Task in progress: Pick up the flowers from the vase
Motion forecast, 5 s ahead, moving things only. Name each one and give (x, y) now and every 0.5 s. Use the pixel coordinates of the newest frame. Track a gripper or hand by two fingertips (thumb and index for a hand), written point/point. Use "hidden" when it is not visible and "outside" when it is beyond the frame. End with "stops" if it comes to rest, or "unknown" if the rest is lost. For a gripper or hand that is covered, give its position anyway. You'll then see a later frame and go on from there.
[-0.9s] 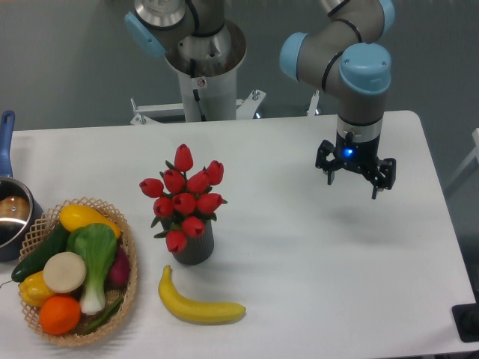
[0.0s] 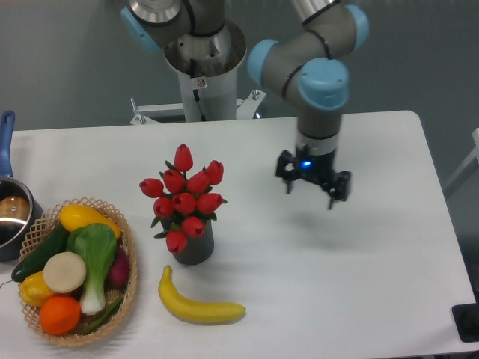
red tulip bouquet: (183, 199) (183, 199) (183, 199) (182, 199) (181, 199) (180, 201) (180, 197) (181, 182) (199, 162) (238, 145) (308, 133)
gripper: (335, 205)/(296, 191) (275, 216)/(238, 198) (253, 213)/(215, 193) (224, 208)/(186, 183) (210, 216)/(175, 186) (208, 205)/(192, 192) (192, 194)/(192, 194) (186, 175)/(186, 175) (203, 156)/(203, 156) (227, 142)/(227, 142) (291, 126)/(291, 126)

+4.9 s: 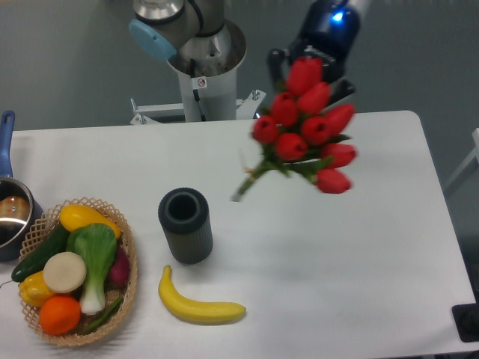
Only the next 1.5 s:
red tulip bouquet: (301, 130) (369, 153) (376, 198) (376, 207)
wicker basket of vegetables: (78, 271) (77, 273) (70, 279) (70, 280)
yellow banana: (196, 306) (196, 306) (196, 306) (154, 325)
human hand: outside (55, 338)/(85, 348) (161, 322)/(183, 308) (135, 350)/(162, 343)
gripper: (282, 128)/(282, 128) (358, 142)/(358, 142) (371, 175)/(371, 175) (378, 178)/(375, 178)

